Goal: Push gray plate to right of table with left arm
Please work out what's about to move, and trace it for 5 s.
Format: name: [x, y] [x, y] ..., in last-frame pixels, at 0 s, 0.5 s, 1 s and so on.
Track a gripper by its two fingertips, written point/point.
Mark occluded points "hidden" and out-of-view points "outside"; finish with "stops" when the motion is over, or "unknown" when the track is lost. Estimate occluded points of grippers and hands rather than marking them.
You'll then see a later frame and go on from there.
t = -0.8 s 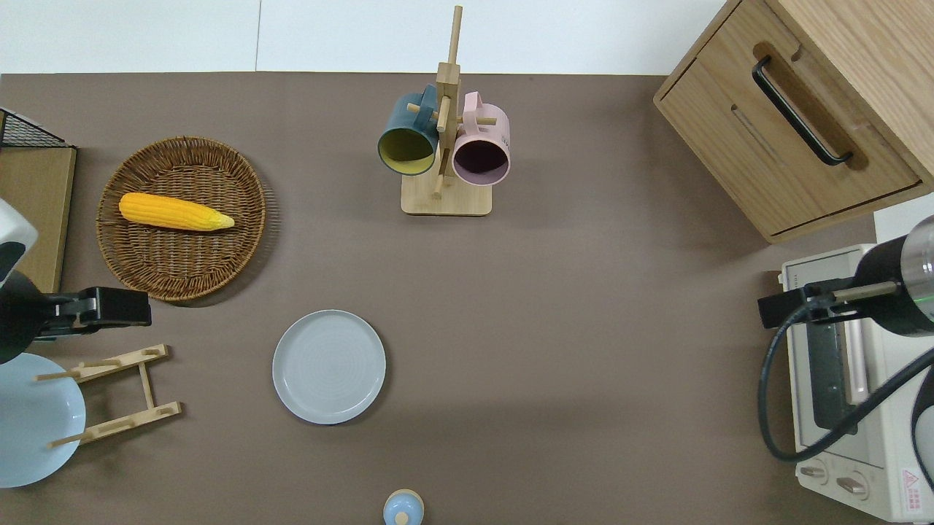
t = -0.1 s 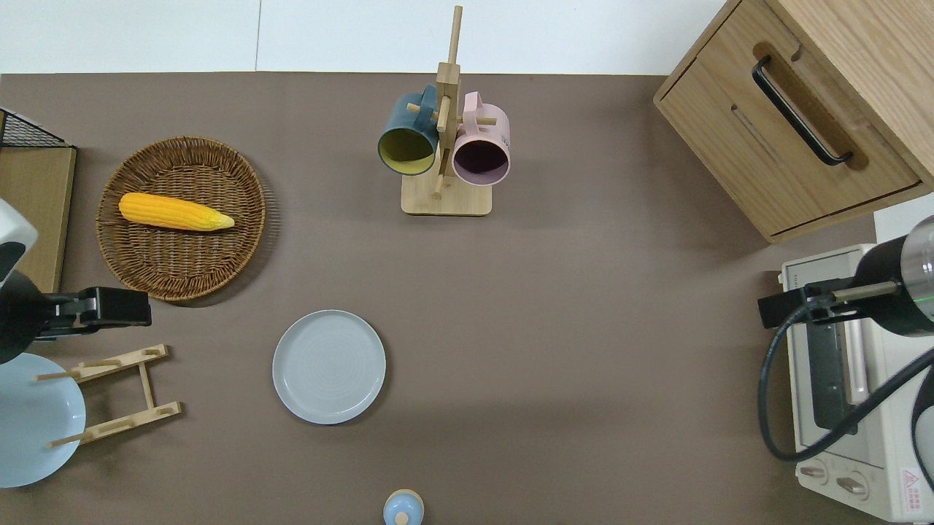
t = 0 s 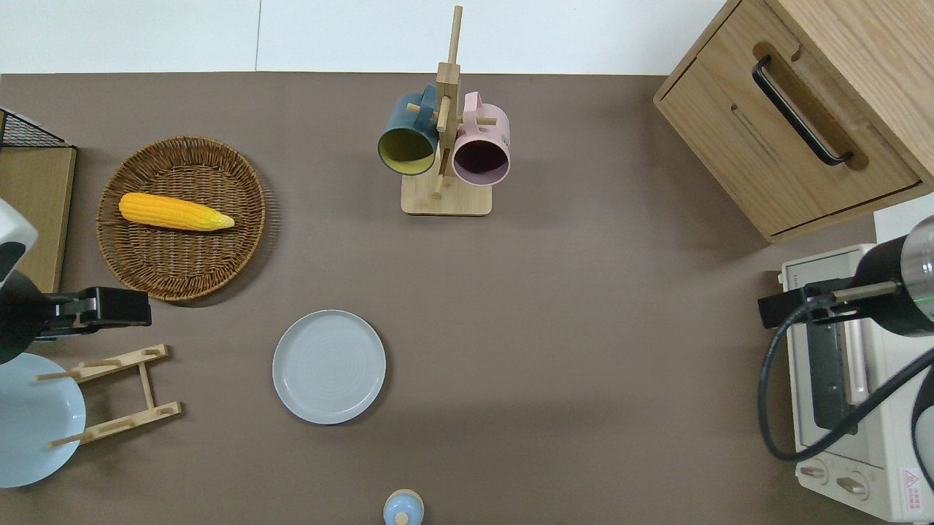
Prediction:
gray plate: [330, 366] [330, 366] [330, 366] [330, 366] [330, 366] [330, 366] [330, 366] [330, 366] [330, 366] [331, 366] [357, 364]
left gripper: [149, 300]/[149, 318] [149, 300]/[149, 318] [153, 300]/[153, 318] [156, 313]/[156, 331] [159, 326]/[159, 344] [169, 344]/[169, 361] [205, 347]/[205, 363] [249, 359]/[249, 373] [293, 375]/[293, 388] [298, 370]/[299, 381] [323, 364]/[326, 376]

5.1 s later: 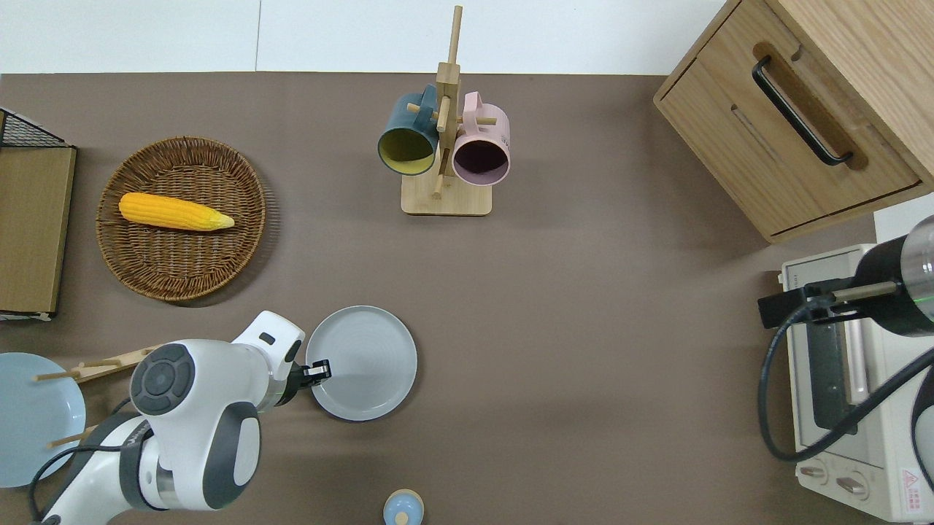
gray plate: [360, 363] [406, 362] [479, 363] [533, 367] [550, 366] stops
left gripper: [327, 363]/[330, 375] [375, 362]/[380, 375] [452, 368]/[457, 380] [510, 373]/[514, 385] [530, 373]/[534, 385] [523, 364]/[527, 375] [488, 351]/[492, 362] [397, 325]/[398, 337] [305, 307]/[305, 321] [244, 309]/[245, 326] [182, 311]/[184, 331]

